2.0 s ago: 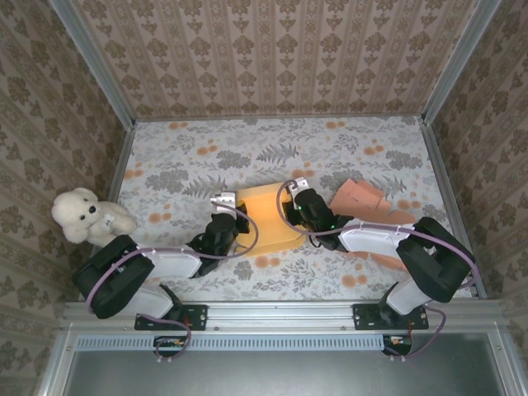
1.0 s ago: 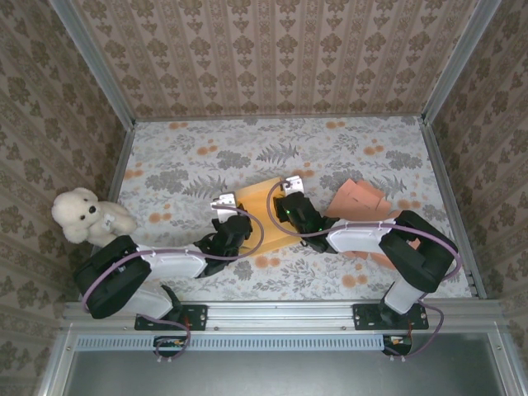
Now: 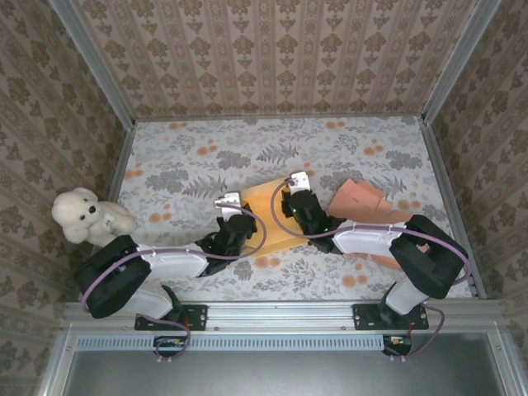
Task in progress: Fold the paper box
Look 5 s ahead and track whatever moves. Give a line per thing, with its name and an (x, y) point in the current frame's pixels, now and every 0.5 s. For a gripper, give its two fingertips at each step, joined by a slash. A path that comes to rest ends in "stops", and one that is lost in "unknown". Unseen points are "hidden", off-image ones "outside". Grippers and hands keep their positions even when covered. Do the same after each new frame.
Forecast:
yellow paper box: (271, 217) (274, 217) (274, 219) (271, 217) (268, 216) (270, 225) (273, 226) (272, 222) (267, 216) (250, 212) (242, 218)
robot's left gripper: (242, 204)/(242, 204) (245, 202)/(245, 202) (242, 203)/(243, 203) (243, 204)/(243, 204) (238, 203)/(238, 203) (243, 204)/(243, 204) (252, 201)/(253, 202) (251, 198)/(251, 198) (247, 181)/(248, 182) (248, 167)/(248, 168) (253, 197)/(253, 198)
robot's right gripper: (289, 188)/(295, 187) (293, 189)/(303, 187) (289, 198)/(301, 195) (295, 199)/(298, 198) (290, 202)/(304, 198) (296, 199)/(310, 195) (295, 205)/(309, 202) (294, 200)/(308, 198) (306, 169)/(327, 167) (335, 187)/(361, 184) (337, 185)/(363, 183)

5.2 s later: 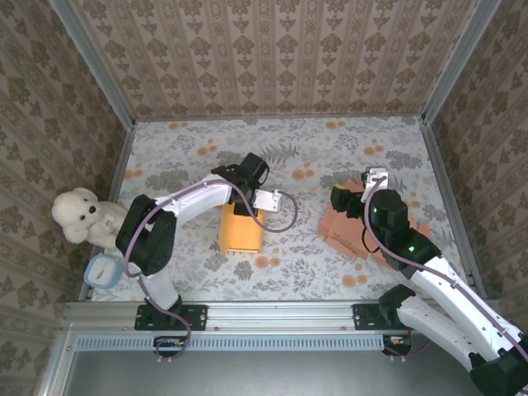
yellow paper box: (242, 224) (245, 222) (249, 220) (252, 218) (253, 216) (252, 215) (253, 215) (255, 213) (259, 211) (263, 210) (265, 209)
robot's left gripper: (254, 206)/(254, 206) (264, 207)/(263, 207) (271, 202)/(269, 208) (273, 195)/(270, 205) (271, 167)/(272, 180) (229, 167)/(246, 178) (236, 189)/(250, 198) (243, 198)/(243, 198) (248, 195)/(249, 196) (251, 189)/(251, 190) (252, 190)/(252, 191)
robot's right gripper: (338, 186)/(364, 184) (339, 185)/(365, 184) (341, 185)/(367, 184) (341, 185)/(367, 184) (341, 185)/(367, 184) (334, 187)/(361, 186) (331, 189)/(358, 186) (325, 191)/(350, 187) (294, 197)/(309, 182) (295, 191)/(301, 173) (293, 198)/(296, 182)

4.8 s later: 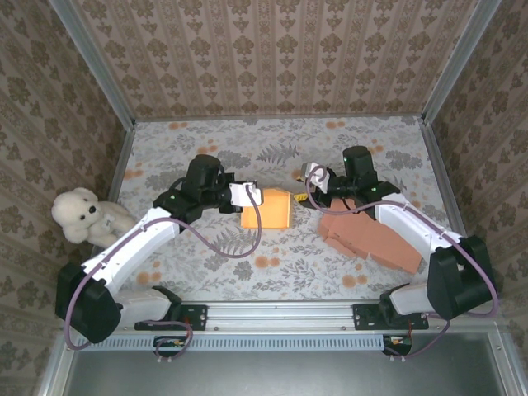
yellow paper box: (265, 208) (265, 210) (266, 212) (267, 213) (269, 216) (270, 218) (270, 216) (269, 213) (270, 214) (269, 217) (266, 218)
robot's left gripper: (252, 189)/(252, 190) (252, 192)/(252, 192) (252, 192)/(252, 192) (253, 192)/(253, 192) (258, 197)/(258, 197) (260, 197)/(260, 200) (231, 158)/(239, 172) (192, 156)/(211, 150) (228, 183)/(246, 176) (243, 195)/(261, 187) (212, 193)/(233, 181)
robot's right gripper: (294, 197)/(297, 181) (293, 199)/(295, 183) (294, 198)/(295, 182) (290, 204)/(290, 188) (282, 209)/(281, 197) (281, 205)/(281, 201) (284, 203)/(284, 199) (283, 200)/(284, 196) (284, 200)/(284, 196) (283, 203)/(284, 199) (283, 208)/(283, 204)

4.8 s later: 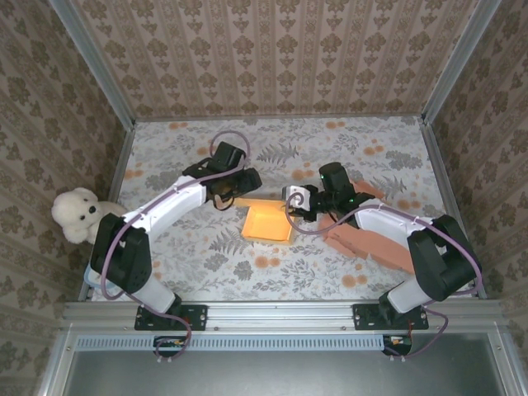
robot's left gripper: (235, 192)/(254, 183) (215, 199)/(235, 185) (233, 198)/(252, 184) (245, 201)/(263, 188) (242, 209)/(259, 198) (237, 207)/(255, 196) (233, 206)/(252, 195) (232, 209)/(251, 199) (236, 215)/(256, 206) (230, 222)/(253, 215) (217, 226)/(240, 219)
robot's right gripper: (283, 208)/(283, 204) (282, 207)/(282, 203) (282, 207)/(282, 203) (283, 210)/(283, 205) (286, 222)/(288, 206) (291, 213)/(298, 195) (305, 191)/(323, 183) (287, 198)/(306, 196) (278, 211)/(296, 208) (279, 218)/(297, 215) (280, 218)/(297, 214)

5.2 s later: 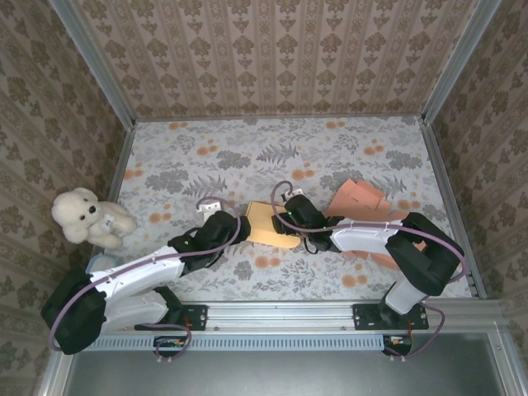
robot's left gripper: (219, 228)/(242, 222) (223, 232)/(246, 227) (228, 230)/(251, 225) (232, 229)/(256, 224) (232, 233)/(255, 222) (234, 239)/(255, 227) (228, 237)/(250, 224) (226, 236)/(249, 222) (231, 234)/(252, 222) (239, 237)/(259, 225) (242, 238)/(261, 224)

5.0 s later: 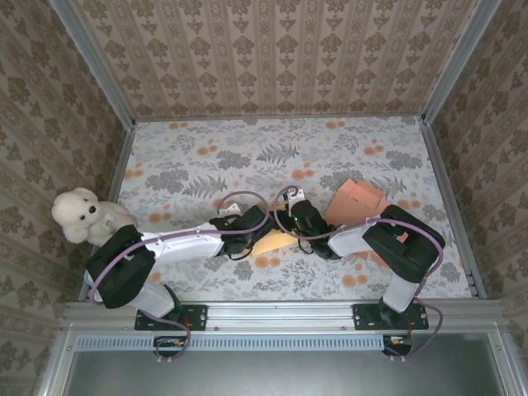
robot's left gripper: (242, 238)/(261, 224) (241, 230)/(258, 217) (238, 222)/(257, 211) (238, 223)/(258, 209) (234, 227)/(255, 211) (231, 233)/(252, 215) (232, 234)/(250, 217) (235, 233)/(252, 215) stops
robot's right gripper: (271, 212)/(286, 208) (275, 215)/(290, 212) (276, 216)/(290, 214) (277, 213)/(290, 212) (274, 215)/(288, 214) (271, 217)/(284, 217) (271, 217)/(284, 217) (276, 237)/(290, 234) (287, 244)/(301, 239) (279, 244)/(293, 239) (282, 239)/(296, 235)

